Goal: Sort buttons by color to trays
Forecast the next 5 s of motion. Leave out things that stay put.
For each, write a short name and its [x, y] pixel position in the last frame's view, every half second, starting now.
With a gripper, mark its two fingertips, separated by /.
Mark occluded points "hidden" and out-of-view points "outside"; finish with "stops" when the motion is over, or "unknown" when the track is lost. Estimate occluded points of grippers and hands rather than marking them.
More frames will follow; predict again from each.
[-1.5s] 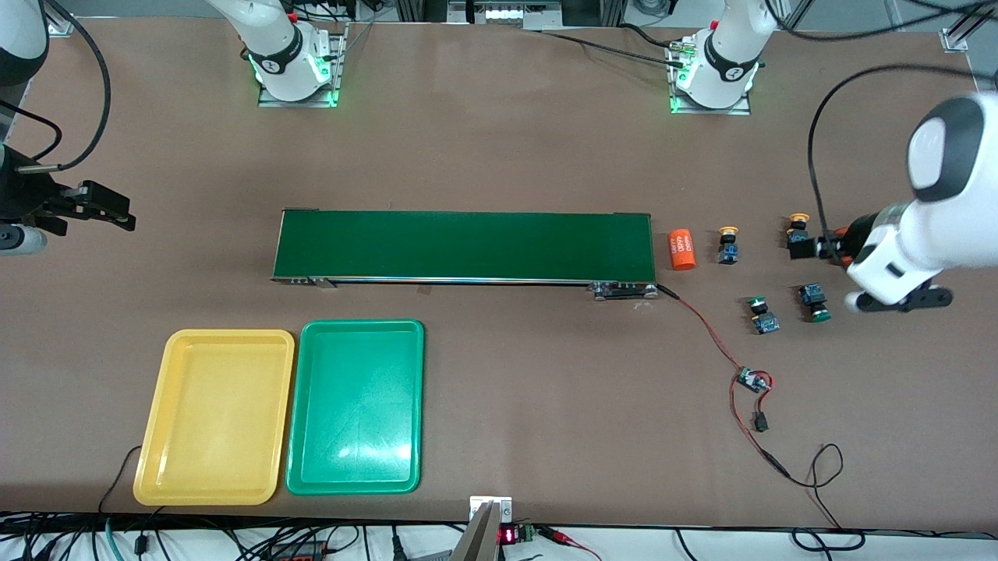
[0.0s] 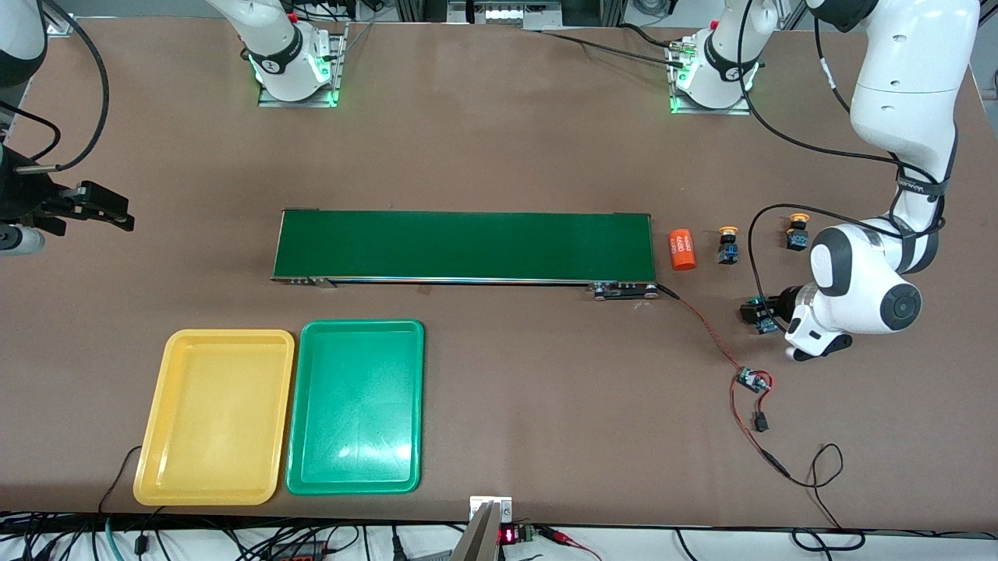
green push button: [763, 315] hidden hidden hidden [603, 237] [595, 238] [586, 238] [577, 238] [568, 238] [557, 238] [548, 238]
robot's left gripper: [742, 310]/[768, 302] [742, 308]/[756, 305] [651, 259]/[666, 261] [599, 226]/[614, 228] [601, 231]/[627, 234] [690, 266]/[731, 259] [791, 297]/[833, 284] [813, 292]/[852, 279] [793, 289]/[831, 278] [796, 288]/[828, 279] [801, 290]/[817, 286]

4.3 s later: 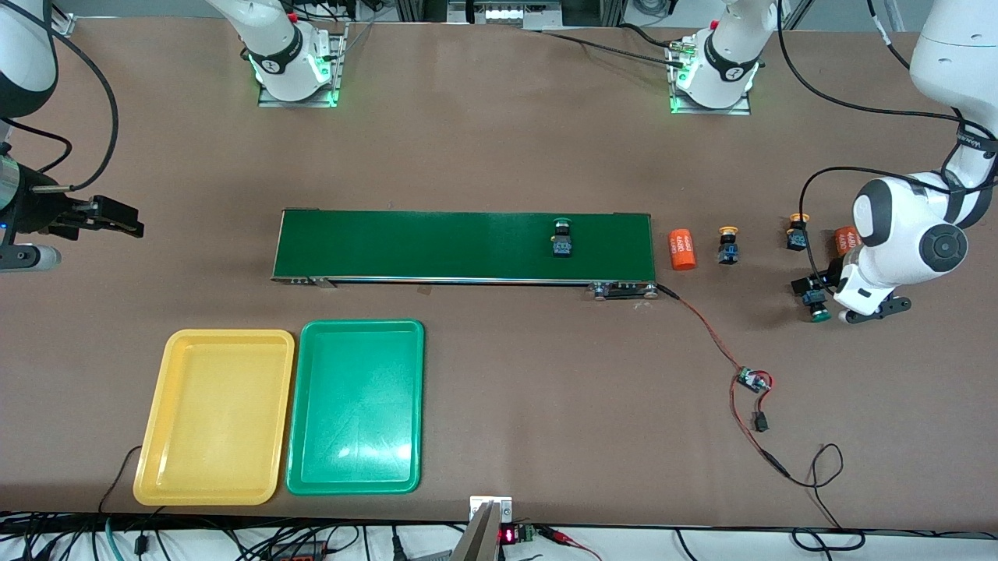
green push button: [561, 238] [551, 238] [542, 238] [532, 238] [523, 237] [513, 237] [504, 237] [494, 237] [483, 237] [473, 237] [463, 237]
green push button: [814, 302] [814, 303] [814, 306] [740, 279] [666, 249] [619, 234] [609, 243] [601, 245] [592, 245] [582, 245] [572, 245]
robot's left gripper: [795, 288]/[832, 278] [797, 289]/[823, 282] [801, 293]/[817, 290] [729, 258]/[746, 258] [652, 224]/[670, 225] [612, 220]/[629, 220] [601, 227]/[627, 227] [640, 246]/[683, 244] [673, 249]/[714, 251] stops
robot's right gripper: [79, 234]/[138, 232] [79, 234]/[139, 231] [82, 231]/[141, 229] [83, 230]/[142, 228] [83, 230]/[142, 227] [84, 229]/[143, 226] [94, 223]/[152, 220] [119, 213]/[174, 209] [167, 180]/[217, 178] [208, 166]/[257, 167] [257, 183]/[306, 182]

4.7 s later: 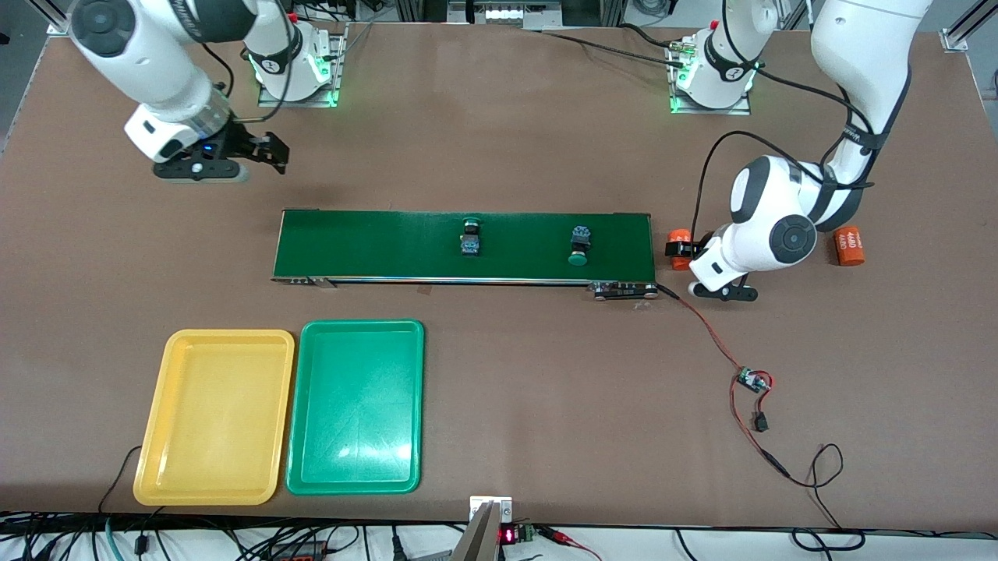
green push button: [469, 237] [459, 237] [449, 237] [440, 237] [430, 237] [420, 237] [411, 237] [406, 234] [405, 232] [391, 239] [346, 301]
green push button: [579, 245] [568, 245] [558, 245] [549, 245] [539, 245] [529, 245] [519, 245] [510, 245] [501, 245] [490, 245] [481, 245]
orange cylinder: [681, 249] [686, 251] [686, 253] [670, 255] [636, 245] [620, 244] [612, 246] [606, 249] [596, 248] [586, 248] [577, 248]
robot's left gripper: [671, 253]/[709, 256] [670, 250]/[703, 252] [678, 256]/[699, 258] [667, 244]/[685, 259] [636, 231]/[643, 253] [623, 233]/[624, 253] [617, 232]/[616, 263] [648, 251]/[656, 291] [719, 271]/[749, 308] [736, 270]/[777, 288] [729, 264]/[769, 271]
robot's right gripper: [232, 171]/[280, 171] [274, 186]/[321, 185] [310, 196]/[355, 197] [325, 202]/[370, 204] [338, 219]/[381, 220] [353, 226]/[395, 227] [364, 229]/[406, 228] [374, 238]/[415, 237] [387, 241]/[407, 240] [381, 250]/[399, 249] [336, 311]/[356, 309]

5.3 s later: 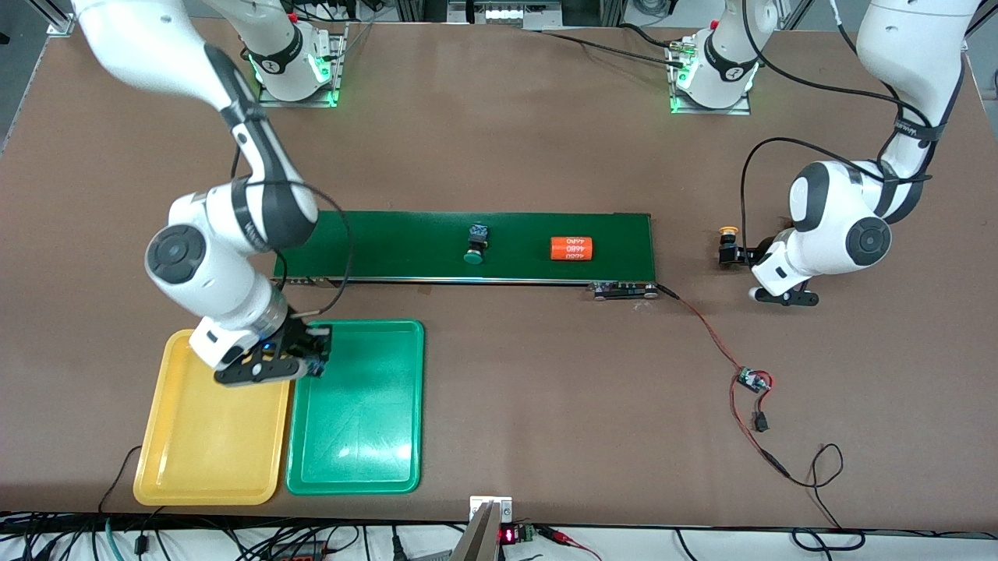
green push button: [315, 352] [327, 371] [340, 373] [344, 375] [349, 378] stops
green push button: [476, 245] [465, 245] [457, 243] [447, 243] [438, 243] [429, 243] [420, 243] [410, 243] [402, 242] [398, 239] [390, 275]
orange cylinder: [571, 248] [561, 248] [552, 248] [542, 248] [533, 248] [524, 248] [515, 246] [503, 246] [495, 246] [486, 246] [477, 246]
yellow push button: [727, 245] [726, 245] [722, 246] [687, 243] [651, 241] [620, 239] [610, 244] [600, 245] [592, 245] [582, 245] [573, 245]
robot's left gripper: [722, 260]/[760, 263] [711, 254]/[746, 255] [716, 251]/[728, 252] [694, 260]/[708, 263] [628, 243]/[643, 245] [611, 246]/[626, 248] [613, 251]/[647, 255] [710, 274]/[753, 269] [788, 272]/[831, 268] [790, 248]/[827, 250] [775, 236]/[810, 238]
robot's right gripper: [303, 360]/[323, 358] [319, 381]/[338, 377] [328, 382]/[349, 377] [308, 384]/[352, 374] [263, 367]/[310, 360] [235, 288]/[285, 284] [302, 234]/[347, 239] [357, 230]/[399, 236] [373, 236]/[414, 243] [377, 242]/[410, 247] [374, 255]/[392, 257]

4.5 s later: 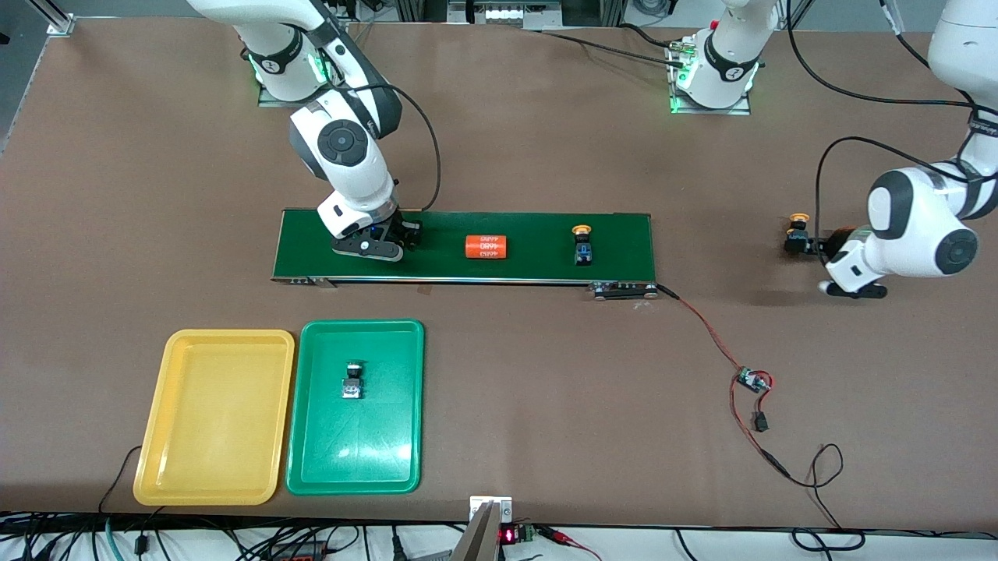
green push button: [398, 238] [389, 278] [381, 317] [373, 356] [382, 372] [382, 377] stops
orange cylinder: [485, 246] [476, 246] [467, 246] [459, 246] [451, 246] [442, 246] [432, 246] [423, 245] [413, 245] [404, 245] [394, 245]
yellow push button: [582, 245] [573, 245] [564, 245] [555, 245] [548, 245] [539, 245] [530, 244] [520, 243] [510, 243] [500, 243] [491, 243]
yellow push button: [797, 232] [794, 238] [791, 245] [788, 251] [699, 242] [642, 233] [615, 237] [603, 242] [594, 243] [585, 243] [575, 243]
robot's left gripper: [788, 247]/[825, 249] [775, 235]/[809, 238] [783, 236]/[800, 238] [771, 255]/[790, 260] [676, 250]/[695, 255] [625, 237]/[644, 238] [604, 247]/[622, 245] [590, 252]/[613, 249] [660, 264]/[701, 256] [813, 271]/[854, 260] [854, 261]/[894, 257]
robot's right gripper: [378, 243]/[409, 247] [373, 256]/[391, 259] [336, 302]/[356, 302] [362, 367]/[380, 366] [373, 388]/[391, 387] [370, 389]/[388, 388] [352, 387]/[394, 384] [319, 361]/[364, 360] [302, 315]/[346, 319] [232, 270]/[282, 273] [259, 260]/[307, 261]

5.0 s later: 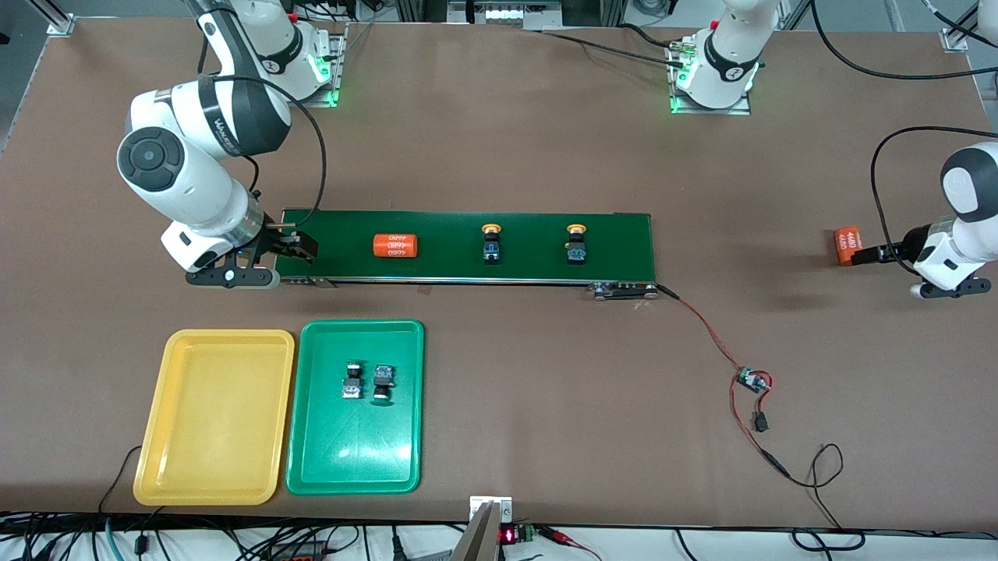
orange cylinder: [395, 245] [385, 245] [375, 245] [366, 245] [357, 245] [348, 245] [338, 245] hidden [321, 245] [311, 245] [302, 245]
yellow push button: [491, 243] [482, 243] [473, 243] [465, 242] [460, 241] [452, 240] [444, 242] [389, 254] [273, 284] [207, 318] [190, 352]
yellow push button: [575, 243] [566, 243] [557, 243] [548, 243] [539, 243] [530, 243] [521, 243] [512, 243] [502, 243] [493, 242] [485, 242]
orange cylinder: [848, 246] [847, 244] [846, 241] [814, 247] [744, 262] [684, 260] [640, 251] [618, 246] [608, 245] [600, 246] [591, 248]
robot's left gripper: [854, 261]/[894, 257] [833, 255]/[869, 254] [829, 242]/[851, 241] [837, 244]/[857, 245] [756, 261]/[777, 274] [688, 248]/[694, 270] [641, 242]/[640, 264] [629, 236]/[626, 257] [623, 230]/[620, 260] [683, 270]/[694, 314] [740, 300]/[784, 336]
robot's right gripper: [258, 260]/[307, 261] [295, 250]/[341, 253] [372, 238]/[416, 244] [414, 234]/[456, 241] [417, 240]/[459, 247] [422, 249]/[457, 254] [428, 257]/[443, 259] [384, 267]/[400, 268] [267, 301]/[285, 300] [203, 335]/[220, 333] [183, 363]/[199, 361]

